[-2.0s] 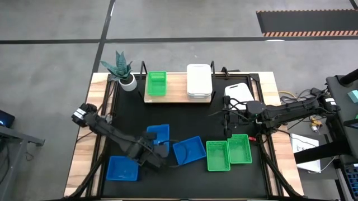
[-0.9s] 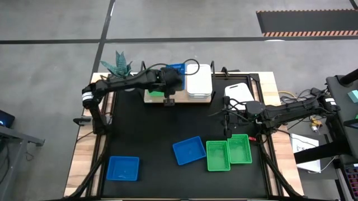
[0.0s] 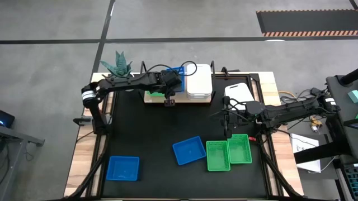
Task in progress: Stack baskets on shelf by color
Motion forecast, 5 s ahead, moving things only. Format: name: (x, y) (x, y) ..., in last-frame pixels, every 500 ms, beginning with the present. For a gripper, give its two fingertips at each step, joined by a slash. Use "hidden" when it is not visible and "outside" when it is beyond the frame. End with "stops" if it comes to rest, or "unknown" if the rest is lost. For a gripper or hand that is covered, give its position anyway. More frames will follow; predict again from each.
left gripper: (167, 82)/(169, 82) (169, 85)/(171, 85) (167, 85)/(173, 85) (170, 84)/(178, 82) (174, 86)/(181, 84) (175, 87)/(181, 86) (172, 89)/(179, 89) (170, 116)/(178, 118) (169, 143)/(176, 147) (173, 147)/(180, 152) (176, 147)/(177, 149)

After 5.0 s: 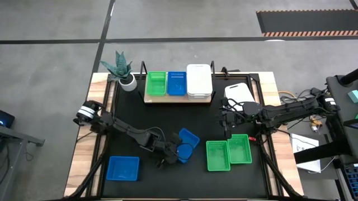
blue plastic basket: (185, 146) (178, 116) (174, 81) (175, 78) (176, 79) (177, 81) (177, 84) stops
left gripper: (176, 147)/(177, 149) (169, 119)/(171, 119) (165, 85)/(167, 85) (166, 80)/(168, 80) (167, 81)/(169, 81) (167, 82)/(170, 82) (165, 82)/(172, 82) (165, 82)/(172, 82) (166, 83)/(173, 82) (166, 88)/(174, 88) (167, 95)/(174, 95)

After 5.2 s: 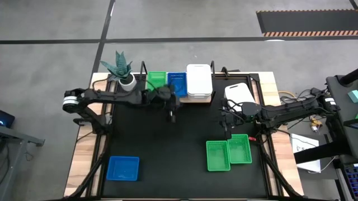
green plastic basket: (218, 156) (218, 156) (218, 156) (218, 156) (218, 156) (218, 156) (218, 156) (218, 156) (207, 148) (195, 139) (190, 136)
left gripper: (167, 97)/(175, 97) (168, 123)/(175, 125) (168, 131)/(174, 134) (167, 131)/(174, 134) (166, 131)/(173, 134) (165, 131)/(172, 134) (165, 131)/(172, 134) (165, 131)/(172, 134) (162, 129)/(169, 131) (160, 126)/(167, 128) (167, 129)/(176, 133)
right gripper: (219, 112)/(219, 123) (216, 114)/(217, 124) (215, 122)/(217, 132) (215, 129)/(217, 139) (213, 134)/(216, 143) (212, 137)/(215, 146) (213, 138)/(216, 146) (212, 141)/(213, 143) (202, 133)/(203, 135) (192, 126)/(193, 128) (193, 121)/(194, 128)

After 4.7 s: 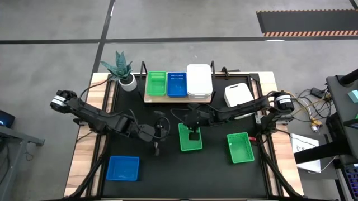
green plastic basket: (190, 136) (189, 135) (189, 135) (189, 135) (188, 132) (180, 117) (168, 97) (158, 83) stops
left gripper: (159, 125)/(166, 127) (172, 132)/(182, 137) (180, 136)/(190, 140) (182, 140)/(189, 141) (181, 136)/(183, 137) (172, 121)/(174, 121) (159, 100)/(161, 100) (150, 85)/(151, 85) stops
right gripper: (189, 123)/(189, 125) (196, 121)/(198, 129) (209, 120)/(212, 130) (210, 121)/(212, 131) (210, 121)/(212, 131) stops

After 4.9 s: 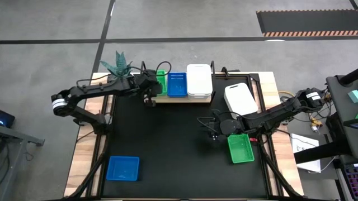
blue plastic basket: (123, 168) (123, 168) (123, 168) (123, 168) (123, 168) (123, 168) (123, 168) (123, 168) (123, 168) (123, 165) (144, 154)
left gripper: (148, 84)/(151, 84) (149, 85)/(154, 84) (150, 86)/(157, 85) (149, 85)/(156, 84) (154, 99)/(161, 99) (153, 126)/(160, 126) (144, 141)/(150, 139) (133, 152)/(139, 149) (127, 159)/(133, 154) (129, 158)/(131, 156) (141, 154)/(143, 154)

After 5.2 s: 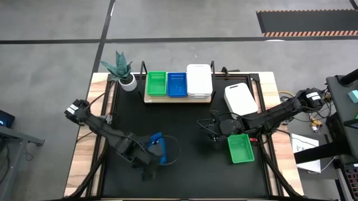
blue plastic basket: (154, 150) (171, 112) (171, 95) (172, 97) (176, 88) (176, 81) (175, 79) (176, 81) (177, 85) stops
left gripper: (147, 152)/(149, 153) (163, 116)/(164, 117) (164, 99)/(166, 100) (165, 102)/(167, 102) (168, 94)/(170, 94) (167, 86)/(169, 86) (166, 84)/(168, 83) (165, 84)/(170, 83) (164, 86)/(171, 84) (166, 94)/(174, 93) (168, 108)/(176, 109)

